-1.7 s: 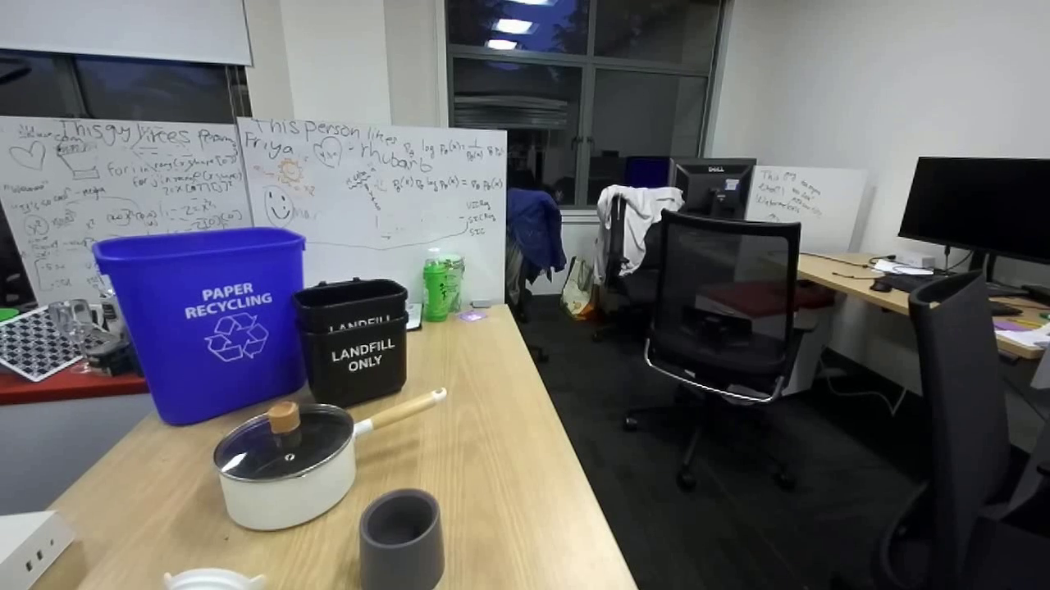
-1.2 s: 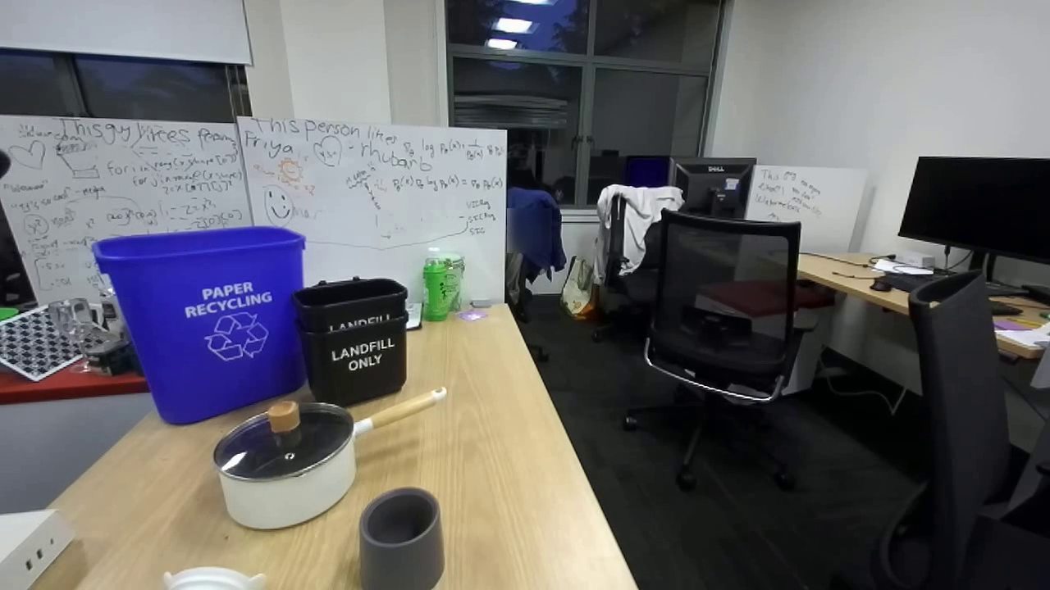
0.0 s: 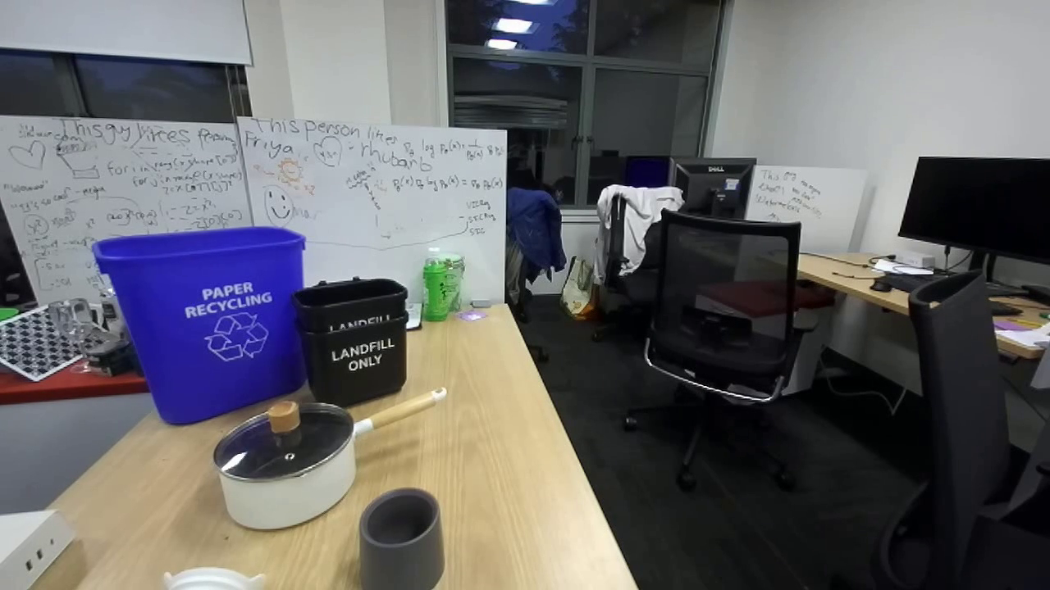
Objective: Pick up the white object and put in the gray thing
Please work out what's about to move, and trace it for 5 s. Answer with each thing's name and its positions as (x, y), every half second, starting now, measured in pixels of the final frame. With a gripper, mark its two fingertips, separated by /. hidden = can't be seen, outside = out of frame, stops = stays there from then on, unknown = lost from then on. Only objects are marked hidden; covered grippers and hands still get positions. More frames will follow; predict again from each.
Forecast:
gripper: outside outside outside outside/(22, 555) outside/(45, 551) outside/(59, 545) (70, 586)/(92, 534) outside/(157, 544) outside/(188, 550) outside/(195, 557) (194, 564)/(205, 548)

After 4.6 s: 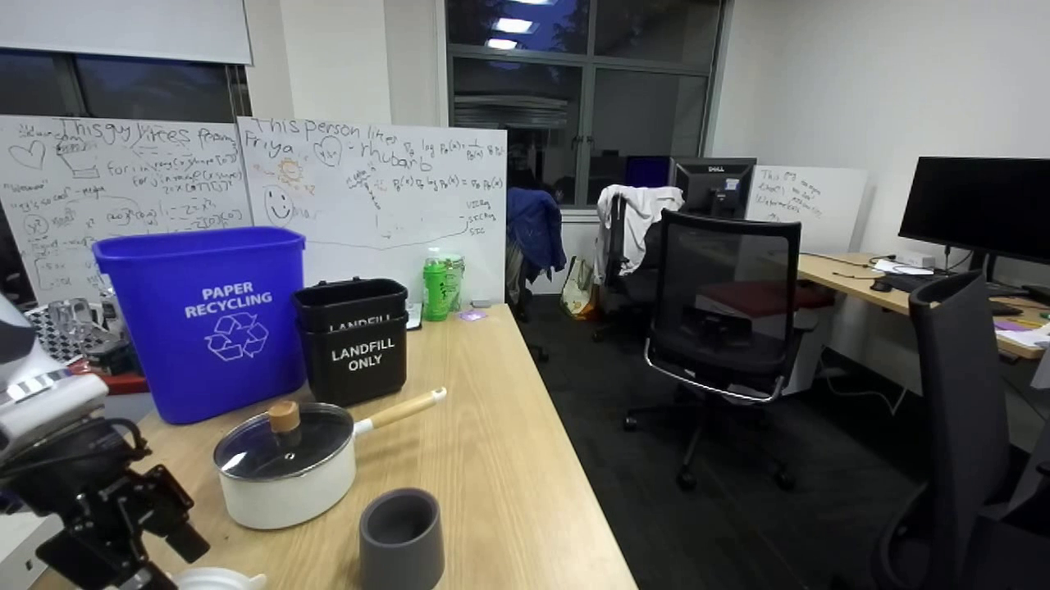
white sculpted cup: (215, 588) (215, 588) (215, 588) (215, 588) (219, 584) (227, 564) (246, 501) (282, 443) (351, 432) (378, 440) (390, 456)
gripper: outside/(198, 555) (194, 564)/(201, 554) (193, 570)/(198, 563) (193, 570)/(195, 568) (198, 567)/(199, 566) (216, 533)/(217, 532) (235, 458)/(235, 457) (272, 404)/(272, 404) (341, 383)/(342, 383) (390, 403)/(390, 402) (392, 430)/(392, 430)

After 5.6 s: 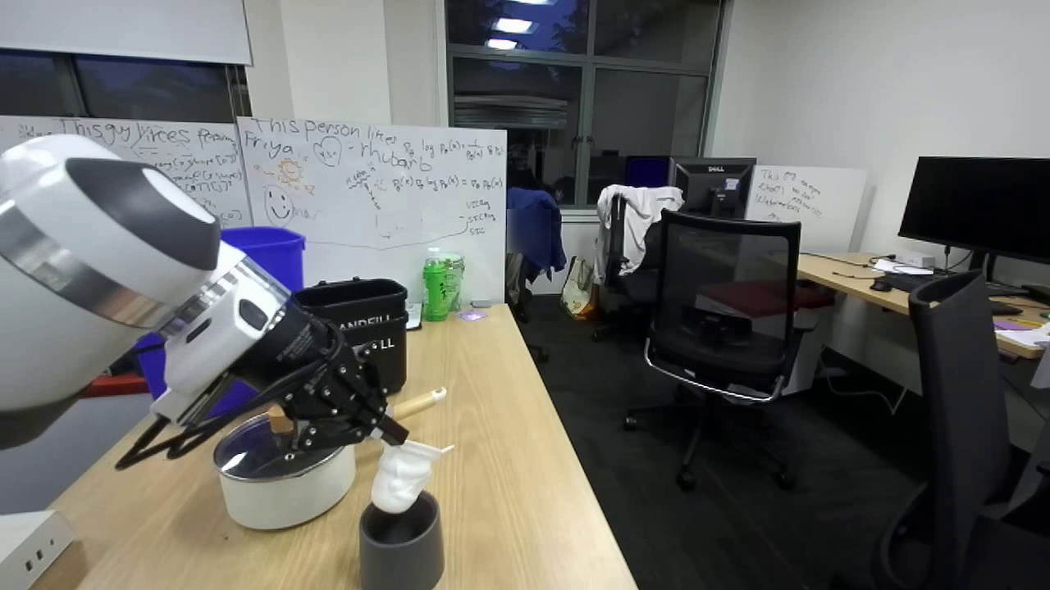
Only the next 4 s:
white sculpted cup: (404, 474) (436, 426) (418, 441) (396, 460) (389, 479) (387, 487) (387, 487) (399, 494) (410, 502)
gripper: (399, 440)/(399, 439) (431, 395)/(432, 394) (417, 407)/(417, 406) (394, 431)/(395, 430) (388, 449)/(389, 448) (386, 458)/(387, 457) (386, 458)/(387, 457) (417, 441)/(418, 440) (407, 482)/(408, 481)

